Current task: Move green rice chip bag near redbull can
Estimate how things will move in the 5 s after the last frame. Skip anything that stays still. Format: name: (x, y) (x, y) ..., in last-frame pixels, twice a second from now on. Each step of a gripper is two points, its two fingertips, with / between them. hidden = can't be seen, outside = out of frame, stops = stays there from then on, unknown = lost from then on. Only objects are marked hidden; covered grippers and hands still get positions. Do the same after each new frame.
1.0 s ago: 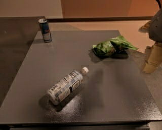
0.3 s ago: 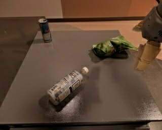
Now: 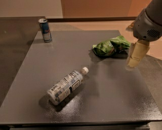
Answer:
green rice chip bag: (113, 47) (113, 47) (113, 47) (113, 47) (113, 47) (113, 47) (111, 49) (107, 48) (99, 43) (87, 40) (76, 38)
robot gripper: (129, 69)/(127, 29) (120, 64)/(120, 30) (116, 61)/(117, 31) (114, 60)/(116, 33) (115, 59)/(116, 34) (114, 56)/(115, 39) (114, 51)/(114, 44) (110, 47)/(109, 42) (100, 41)/(100, 36) (89, 38)/(88, 33) (77, 36)/(76, 30)

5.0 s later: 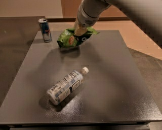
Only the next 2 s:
green rice chip bag: (76, 38) (67, 38) (60, 40) (60, 41) (60, 41)
robot gripper: (77, 36)/(76, 30) (68, 36)/(67, 31) (61, 38)/(61, 33) (61, 38)/(60, 34) (60, 39)/(60, 35)

